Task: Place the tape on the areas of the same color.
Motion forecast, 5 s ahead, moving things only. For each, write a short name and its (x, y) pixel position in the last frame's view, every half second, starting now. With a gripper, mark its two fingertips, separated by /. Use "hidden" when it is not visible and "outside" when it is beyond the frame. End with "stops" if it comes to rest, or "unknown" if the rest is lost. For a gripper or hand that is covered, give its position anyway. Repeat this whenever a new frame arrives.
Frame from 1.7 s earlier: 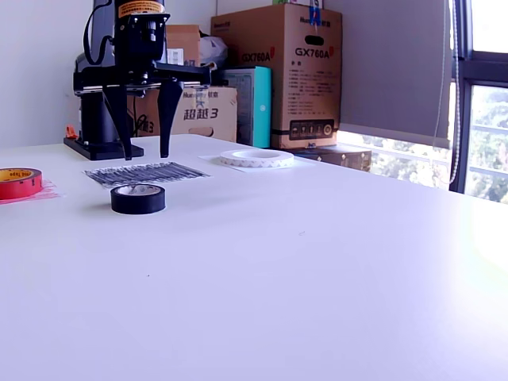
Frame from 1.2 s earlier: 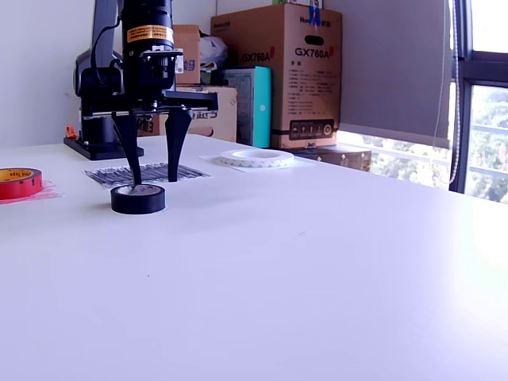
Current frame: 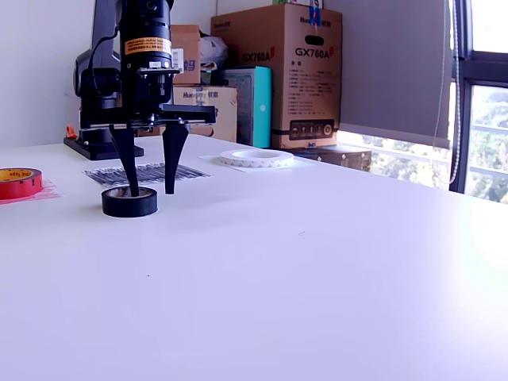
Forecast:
black tape roll: (130, 202) (130, 202) (130, 202) (131, 201) (151, 165) (161, 146) (154, 153) (149, 157) (147, 154) (145, 150) (142, 151)
black robot gripper: (135, 196)/(170, 194) (135, 200)/(170, 197) (135, 204)/(169, 201) (141, 201)/(164, 199) (166, 167)/(180, 165) (174, 148)/(187, 147) (165, 155)/(177, 153) (157, 160)/(169, 158) (156, 156)/(167, 154) (155, 152)/(166, 151) (152, 152)/(163, 151)

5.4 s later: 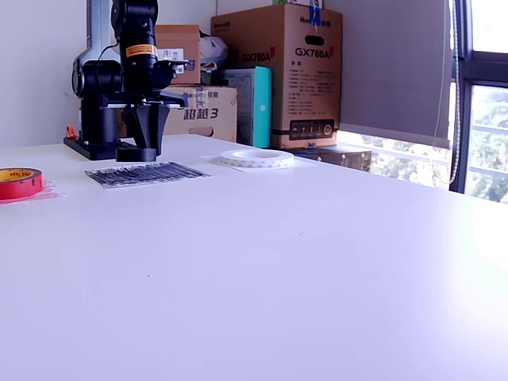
black tape roll: (136, 155) (135, 161) (136, 164) (140, 165) (144, 166) stops
black robot gripper: (147, 156)/(158, 155) (146, 162)/(157, 160) (148, 165)/(159, 164) (147, 166)/(162, 164) (146, 166)/(164, 164) (146, 164)/(167, 162) (149, 151)/(171, 149) (151, 143)/(174, 141) outside outside outside

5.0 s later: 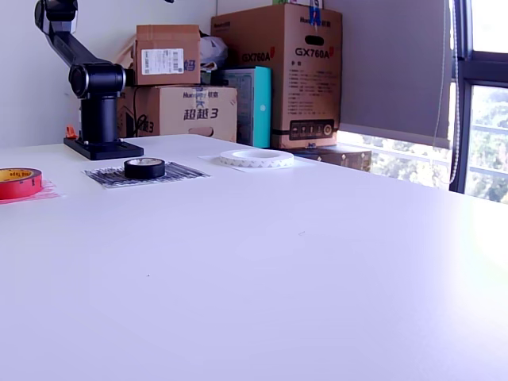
black robot gripper: outside outside outside outside (120, 5)/(143, 10) (118, 19)/(141, 25) (117, 37)/(140, 44) (117, 52)/(140, 60) (117, 52)/(140, 59) (117, 54)/(140, 61) (114, 63)/(137, 70)

